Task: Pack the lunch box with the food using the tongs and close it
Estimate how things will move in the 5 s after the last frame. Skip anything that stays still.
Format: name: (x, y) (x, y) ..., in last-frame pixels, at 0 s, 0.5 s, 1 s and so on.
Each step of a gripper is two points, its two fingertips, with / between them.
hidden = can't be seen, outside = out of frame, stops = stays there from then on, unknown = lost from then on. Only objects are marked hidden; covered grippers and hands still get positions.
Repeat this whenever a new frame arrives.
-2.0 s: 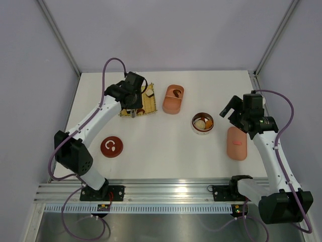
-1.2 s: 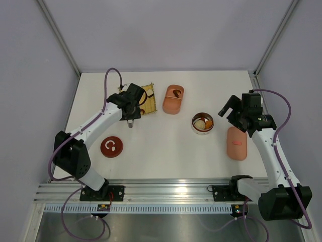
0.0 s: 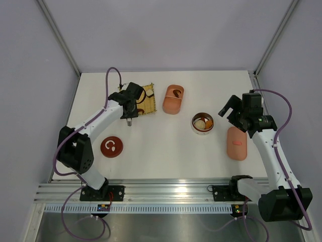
metal tongs: (129, 114) (135, 103) (160, 107) (168, 109) (170, 108) (161, 105) (138, 114) (135, 118) (135, 119) (135, 119) (145, 108)
curved dark brown food piece: (139, 111) (139, 111) hidden hidden hidden hidden hidden hidden (139, 111) hidden (152, 98)
robot's left gripper: (126, 116)/(132, 116) (133, 104)/(139, 103) (161, 110)/(166, 111) (164, 112)/(171, 113) (165, 110)/(174, 111) (158, 106)/(164, 107) (134, 116)/(141, 117) (130, 120)/(138, 121) (129, 121)/(136, 122) (132, 121)/(136, 121) (140, 111)/(144, 112)

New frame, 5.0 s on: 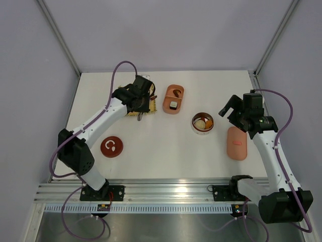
metal tongs: (145, 107) (162, 100) (164, 96) (164, 93) (157, 96) (124, 109) (101, 112) (100, 114) (102, 118) stops
curved dark brown food piece: (152, 98) (170, 92) (173, 91) stops
robot's left gripper: (142, 109)/(146, 110) (161, 99)/(165, 100) (162, 99)/(169, 100) (162, 96)/(169, 97) (152, 96)/(160, 97) (128, 111)/(135, 111) (97, 119)/(104, 116) (96, 122)/(111, 114) (107, 116)/(122, 111) (118, 143)/(126, 141) (122, 145)/(126, 144)

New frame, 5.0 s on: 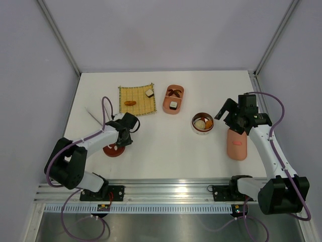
round dark red lid: (114, 146) (127, 149) (131, 150) (131, 150) (131, 150) (131, 153) (144, 151) (157, 149) stops
robot's left gripper: (122, 145)/(126, 144) (150, 146)/(155, 146) (128, 133)/(137, 131) (107, 135)/(114, 131) (100, 132)/(107, 126) (102, 131)/(109, 126) (103, 130)/(111, 125) (105, 130)/(112, 126) (105, 131)/(112, 127) stops
robot's right gripper: (216, 117)/(230, 127) (215, 117)/(229, 126) (193, 127)/(210, 131) (150, 150)/(163, 147) (135, 147)/(144, 145) (140, 148)/(140, 148) (155, 146)/(155, 146) (163, 145)/(173, 142) (153, 143)/(164, 139) (152, 149)/(163, 144) (152, 149)/(159, 146)

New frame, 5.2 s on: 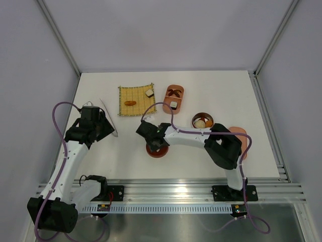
round dark red lid: (157, 147) (176, 129) (196, 116) (202, 120) (203, 120) (203, 120) (204, 122) (206, 123) (207, 122) (204, 122) (202, 122)
robot's right gripper: (154, 147)/(161, 144) (163, 129)/(171, 127) (196, 114)/(204, 114) (199, 119)/(207, 119) (199, 119)/(206, 119) (200, 118)/(208, 118) (201, 120)/(209, 121) (203, 121)/(210, 122) (205, 120)/(212, 121) (202, 121)/(209, 122) (203, 117)/(204, 117)

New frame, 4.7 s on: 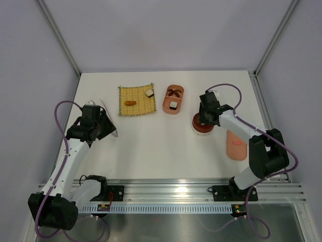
oblong pink lid: (237, 143) (237, 143) (237, 143) (237, 143) (237, 143) (237, 143) (237, 143) (237, 143) (236, 144) (230, 141) (217, 130)
robot's right gripper: (201, 120)/(208, 121) (202, 119)/(203, 119) (203, 116)/(206, 117) (203, 119)/(206, 119) (200, 126)/(203, 127) (201, 119)/(204, 119) (210, 119)/(216, 120) (227, 132)/(236, 139) (227, 139)/(229, 140) (229, 134)/(229, 134) (215, 121)/(215, 121)

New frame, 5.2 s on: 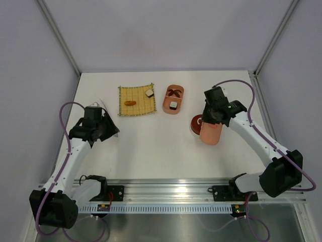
oblong pink lid: (212, 127) (183, 133) (175, 138) (174, 139) (174, 139) (173, 138) (171, 135) (168, 132) (170, 131) (172, 129) (175, 125)
robot's left gripper: (111, 134)/(118, 130) (108, 131)/(116, 127) (109, 132)/(117, 128) (111, 134)/(118, 130) (115, 135)/(122, 131) (126, 136)/(133, 134) (134, 136)/(148, 131) (152, 138)/(162, 133) (164, 134)/(164, 134) (165, 132)/(165, 132) (167, 128)/(168, 128)
robot's right gripper: (204, 120)/(204, 120) (173, 130)/(173, 130) (162, 135)/(167, 135) (176, 135)/(182, 135) (183, 138)/(187, 138) (182, 138)/(182, 138) (181, 136)/(181, 136) (178, 134)/(178, 134) (180, 134)/(181, 134) (178, 125)/(185, 128) (180, 122)/(184, 125)

